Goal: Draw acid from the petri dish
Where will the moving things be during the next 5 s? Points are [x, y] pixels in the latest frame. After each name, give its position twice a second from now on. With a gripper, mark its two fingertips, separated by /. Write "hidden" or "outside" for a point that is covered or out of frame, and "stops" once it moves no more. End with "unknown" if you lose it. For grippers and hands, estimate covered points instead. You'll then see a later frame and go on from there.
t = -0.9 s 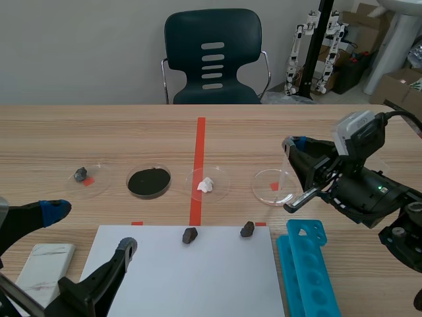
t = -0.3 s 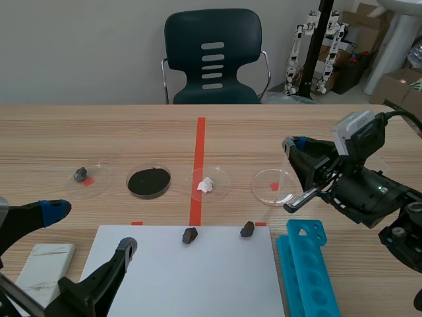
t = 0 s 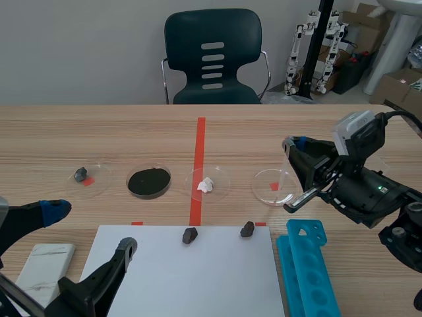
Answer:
clear plastic pipette with red band: [285, 164] [285, 164] [285, 164] [285, 164] [284, 164] [284, 164] [284, 164] [284, 161] [283, 148] [282, 134] [279, 119]
robot's right gripper: [289, 143]/[291, 142] [289, 143]/[291, 142] [289, 143]/[291, 142] [289, 143]/[291, 142] [287, 145]/[293, 141] [287, 145]/[293, 142] [287, 145]/[293, 142] [287, 145]/[293, 142] [287, 143]/[293, 140] [282, 128]/[288, 124] [284, 95]/[291, 90]

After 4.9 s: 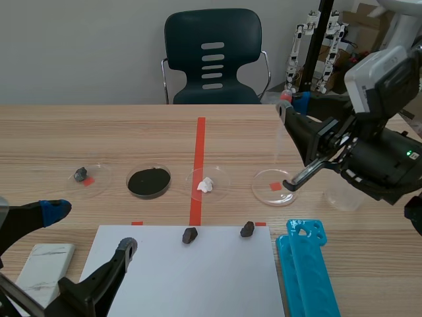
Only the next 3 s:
clear plastic pipette with red band: [282, 124] [267, 102] [261, 120] stops
robot's right gripper: [284, 104]/[291, 99] [270, 75]/[279, 68] [264, 92]/[273, 85] stops

